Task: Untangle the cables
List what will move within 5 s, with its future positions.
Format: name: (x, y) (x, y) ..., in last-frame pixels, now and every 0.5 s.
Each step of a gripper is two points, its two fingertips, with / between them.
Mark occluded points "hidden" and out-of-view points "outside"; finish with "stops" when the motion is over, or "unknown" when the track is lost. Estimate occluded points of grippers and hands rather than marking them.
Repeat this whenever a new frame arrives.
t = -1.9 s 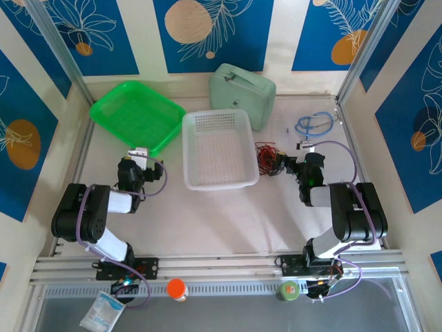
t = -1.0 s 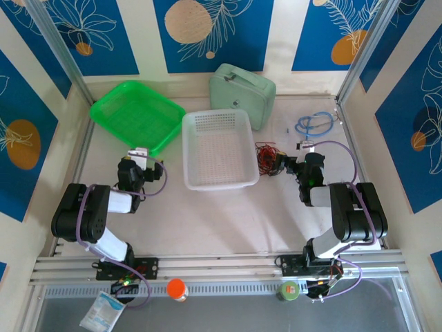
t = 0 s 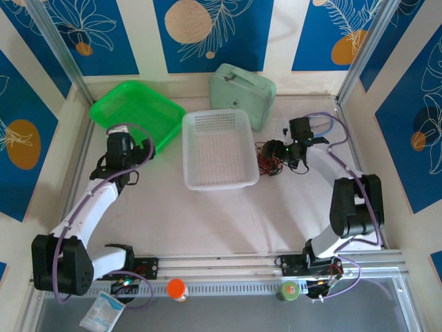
red and black cable bundle: (270, 159) (271, 161) (275, 163) (278, 176) (253, 213) (228, 216) (220, 216) (224, 214) (231, 213) (240, 214) (244, 213)
short black cable: (271, 163) (272, 164) (277, 167) (280, 181) (255, 217) (231, 220) (223, 218) (227, 216) (233, 215) (242, 215) (246, 215)
robot's left gripper: (123, 152)/(147, 144) (130, 154)/(155, 147) (130, 145)/(156, 141) (136, 144)/(162, 141) (153, 153)/(177, 154) (161, 172)/(184, 173) (187, 205)/(207, 208) (205, 216)/(220, 219) (223, 216)/(229, 218) (251, 211)/(260, 215) (228, 196)/(245, 204)
robot's right gripper: (266, 154)/(283, 161) (265, 162)/(278, 168) (280, 164)/(281, 164) (289, 176)/(290, 176) (263, 216)/(263, 216) (233, 211)/(234, 211) (222, 205)/(239, 207) (240, 210)/(254, 212) (242, 208)/(255, 211) (258, 203)/(270, 208) (261, 211)/(273, 216)

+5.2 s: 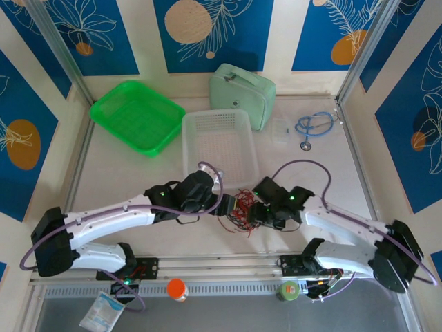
red and black cable bundle: (244, 212) (253, 209) (262, 207) (269, 205) (269, 204) (265, 203) (267, 207) (267, 207) (270, 206) (277, 201) (278, 201)
short black cable: (246, 215) (255, 212) (264, 209) (271, 206) (271, 205) (271, 205) (271, 210) (270, 210) (274, 208) (281, 203) (282, 204)
robot's left gripper: (213, 194)/(232, 201) (213, 200)/(231, 207) (231, 205)/(246, 213) (259, 198)/(270, 204) (263, 199)/(263, 199) (246, 200)/(246, 200) (247, 202)/(260, 209) (244, 208)/(260, 216) (251, 207)/(259, 210) (249, 206)/(254, 208) (251, 203)/(264, 209)
robot's right gripper: (253, 219)/(268, 222) (256, 211)/(260, 212) (274, 208)/(275, 208) (275, 205)/(275, 205) (280, 203)/(281, 204) (287, 206)/(290, 209) (283, 199)/(300, 213) (272, 205)/(292, 212) (287, 209)/(287, 209) (290, 202)/(296, 208) (282, 188)/(299, 201)

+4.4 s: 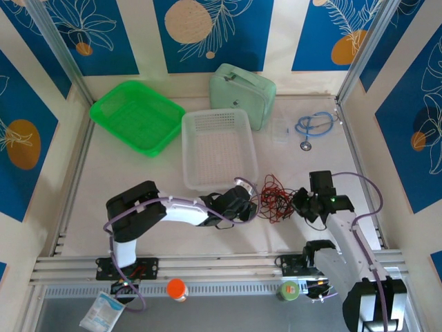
red and black cable bundle: (276, 201) (278, 201) (279, 201) (278, 201) (280, 197) (278, 201) (280, 203) (282, 205) (274, 208) (268, 209) (271, 207)
short black cable: (280, 203) (282, 204) (284, 205) (283, 205) (285, 205) (282, 209) (285, 210) (288, 209) (280, 213) (276, 215) (280, 213)
robot's left gripper: (251, 206)/(254, 207) (249, 203)/(262, 209) (253, 202)/(268, 209) (237, 200)/(252, 206) (246, 201)/(262, 209) (266, 197)/(280, 205) (275, 200)/(276, 200) (266, 203)/(267, 203) (259, 209)/(261, 210) (247, 212)/(255, 216) (243, 212)/(243, 213)
robot's right gripper: (294, 204)/(295, 206) (283, 190)/(299, 203) (280, 196)/(297, 204) (281, 198)/(296, 205) (290, 199)/(290, 200) (286, 204)/(287, 204) (287, 204)/(288, 204) (295, 201)/(296, 202) (291, 193)/(304, 207) (278, 207)/(294, 217) (298, 203)/(299, 203)

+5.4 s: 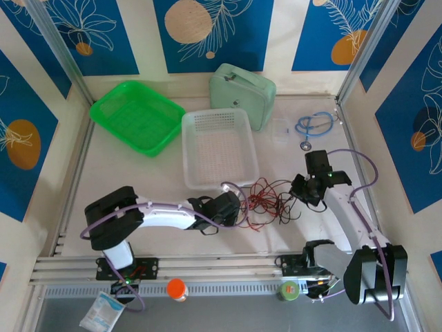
red and black cable bundle: (270, 203) (269, 205) (270, 205) (278, 200) (276, 199) (277, 198) (277, 198) (277, 198) (278, 195) (279, 194) (277, 201)
short black cable: (283, 208) (281, 209) (281, 209) (286, 204) (286, 201) (288, 202) (288, 202) (288, 202) (288, 198) (289, 197) (287, 204)
robot's left gripper: (233, 213)/(234, 213) (234, 197)/(246, 203) (242, 200)/(256, 209) (255, 207)/(257, 208) (243, 209)/(243, 210) (240, 207)/(250, 213) (241, 200)/(251, 207) (245, 206)/(254, 213) (255, 210)/(255, 211) (260, 200)/(261, 200) (255, 205)/(256, 205)
robot's right gripper: (295, 193)/(298, 195) (271, 197)/(290, 205) (269, 206)/(286, 214) (288, 205)/(288, 205) (304, 196)/(304, 196) (303, 188)/(315, 197) (272, 194)/(285, 204) (267, 189)/(275, 202) (274, 194)/(274, 194) (282, 181)/(282, 181) (281, 198)/(292, 204)

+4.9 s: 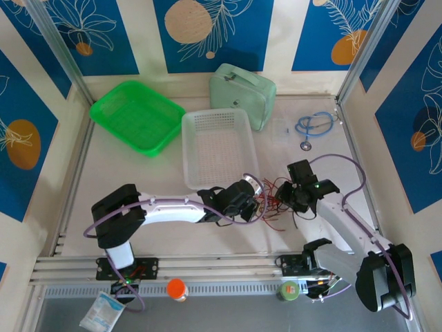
red and black cable bundle: (277, 201) (277, 201) (278, 201) (278, 201) (278, 200) (278, 199) (285, 195) (290, 189) (292, 187) stops
short black cable: (287, 204) (287, 204) (286, 204) (286, 204) (285, 203) (285, 202) (288, 197) (289, 195) (291, 196) stops
robot's left gripper: (256, 203)/(256, 204) (255, 206)/(256, 206) (258, 204)/(259, 205) (261, 203)/(262, 203) (260, 204)/(261, 204) (260, 204)/(261, 204) (260, 204)/(261, 204) (259, 208)/(260, 209) (256, 206)/(268, 214) (258, 189)/(269, 197) (239, 188)/(250, 195)
robot's right gripper: (282, 196)/(290, 201) (281, 196)/(296, 208) (282, 204)/(287, 209) (302, 189)/(303, 190) (277, 198)/(283, 204) (275, 205)/(278, 208) (299, 195)/(299, 195) (321, 184)/(321, 184) (319, 173)/(327, 180) (294, 180)/(305, 188) (283, 198)/(292, 205)

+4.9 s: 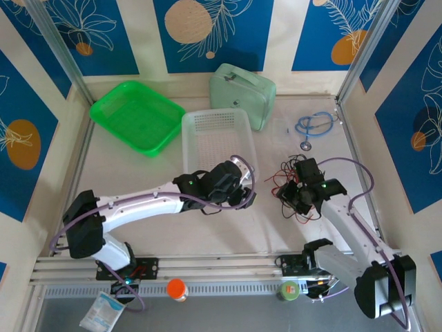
short black cable: (294, 197) (297, 187) (301, 176) (294, 151) (275, 133) (232, 138) (227, 147) (227, 151) (227, 155) stops
robot's left gripper: (240, 187)/(252, 195) (236, 190)/(247, 197) (242, 188)/(253, 196) (255, 191)/(264, 198) (227, 173)/(239, 180) (175, 170)/(191, 174) (178, 174)/(193, 178) (198, 179)/(211, 184) (218, 181)/(230, 187) (226, 185)/(237, 191) (227, 184)/(238, 190)
robot's right gripper: (282, 197)/(291, 204) (286, 197)/(287, 197) (297, 163)/(297, 163) (305, 132)/(305, 132) (276, 122)/(276, 122) (229, 126)/(229, 126) (219, 142)/(226, 143) (249, 139)/(262, 142) (286, 185)/(294, 190) (287, 191)/(293, 194) (288, 190)/(293, 192)

